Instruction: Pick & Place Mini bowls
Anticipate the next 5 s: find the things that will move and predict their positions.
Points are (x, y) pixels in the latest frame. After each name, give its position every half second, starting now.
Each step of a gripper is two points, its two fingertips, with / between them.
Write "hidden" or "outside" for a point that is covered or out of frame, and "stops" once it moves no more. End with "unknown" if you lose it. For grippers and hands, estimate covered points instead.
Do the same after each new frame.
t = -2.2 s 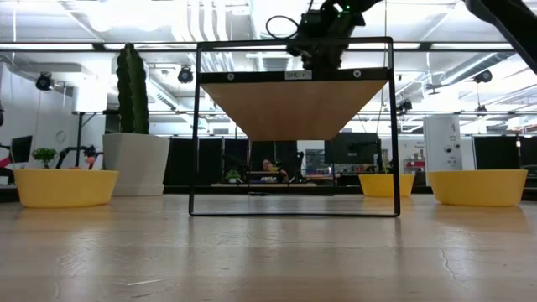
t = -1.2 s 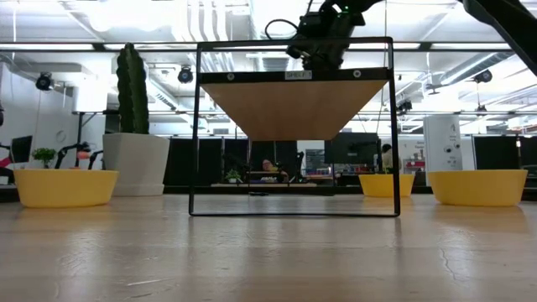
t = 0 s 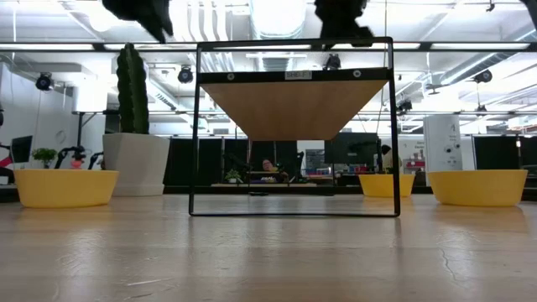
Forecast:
yellow mini bowl: (477, 188) (477, 188) (477, 188) (477, 188) (477, 188) (485, 188) (497, 171) (477, 109) (407, 46) (363, 56) (319, 67)
robot's left gripper: (163, 40)/(171, 34) (160, 71)/(169, 67) (195, 31)/(203, 21) (195, 13)/(202, 1) (196, 12)/(202, 1) (196, 12)/(202, 1) (196, 12)/(202, 1) (196, 12)/(203, 1) (196, 14)/(202, 3) (196, 13)/(202, 1) (195, 10)/outside
robot's right gripper: (319, 45)/(323, 49) (370, 41)/(379, 47) (441, 92)/(464, 95) (478, 133)/(504, 138) (485, 159)/(498, 165) (484, 194)/(491, 195) (494, 191)/(494, 191) (453, 100)/(453, 100) (382, 22)/(382, 22) (291, 41)/(291, 41) (294, 76)/(294, 76)

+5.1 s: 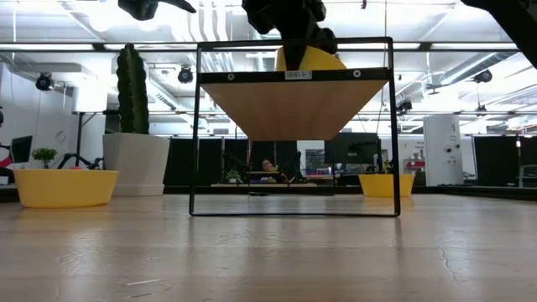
yellow mini bowl: (310, 69) (284, 74) stops
robot's right gripper: (293, 76)/(293, 76) (273, 67)/(279, 75) (269, 16)/(279, 32) (311, 15)/(320, 23) (361, 65)/(369, 68) (381, 124)/(386, 125) (412, 158)/(416, 158) (422, 162)/(424, 161) (413, 161)/(413, 161) (399, 163)/(394, 164) (399, 181)/(393, 180)

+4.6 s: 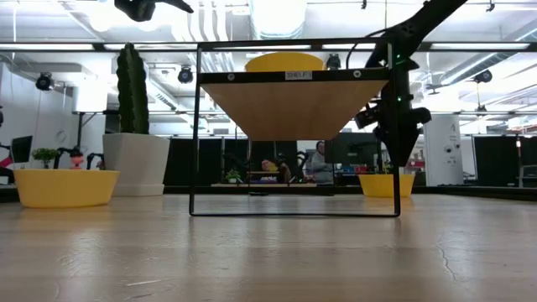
yellow mini bowl: (387, 185) (393, 179) (400, 172) (393, 117) (370, 47) (321, 41) (288, 41) (281, 53) (280, 66) stops
robot's left gripper: (192, 10)/outside (192, 11)/outside (195, 8)/outside (195, 8)/outside (192, 15)/(198, 2) (188, 39)/(196, 27) (187, 37)/(195, 26) (187, 37)/(195, 26) (164, 63)/(173, 53) (104, 128)/(113, 124) (67, 156)/(75, 157)
robot's right gripper: (400, 166)/(394, 167) (396, 182)/(391, 181) (397, 180)/(397, 180) (399, 120)/(399, 120) (378, 24)/(378, 24) (305, 2)/(305, 2) (295, 39)/(295, 39) (292, 42)/(291, 45) outside/(290, 7) outside outside

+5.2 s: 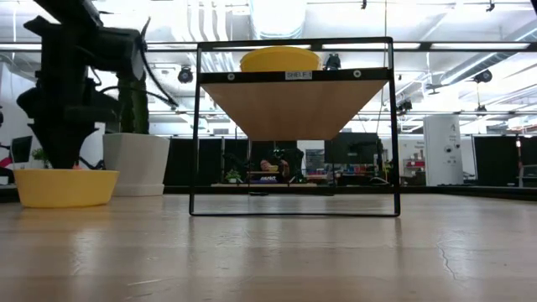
yellow mini bowl: (66, 188) (70, 188) (178, 65) (210, 38) (242, 11) (264, 9) (275, 24) (278, 42) (278, 60) stops
robot's left gripper: (56, 164)/(65, 166) (52, 182)/(53, 182) (159, 83)/(159, 83) outside outside (239, 35)/(239, 35) (255, 42)/(255, 42) (254, 57)/(259, 51) (254, 42)/(262, 32) (264, 36)/(265, 34) (255, 64)/(255, 64)

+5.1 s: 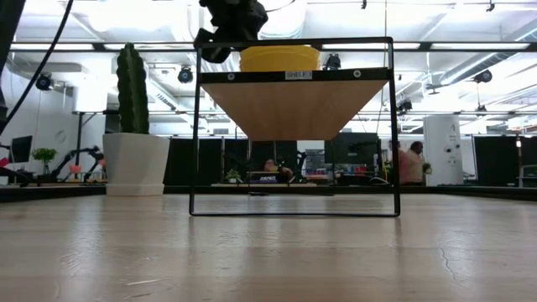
robot's left gripper: (257, 63)/(257, 63) (268, 52)/(268, 52) (264, 52)/(264, 52) outside outside (190, 22)/(190, 22) (157, 64)/(157, 64) (143, 66)/(143, 66) (140, 56)/(140, 56) stops
robot's right gripper: outside outside outside outside (357, 26)/(357, 26) (379, 55)/(379, 55) (400, 85)/(400, 85) (406, 91)/(406, 91) stops

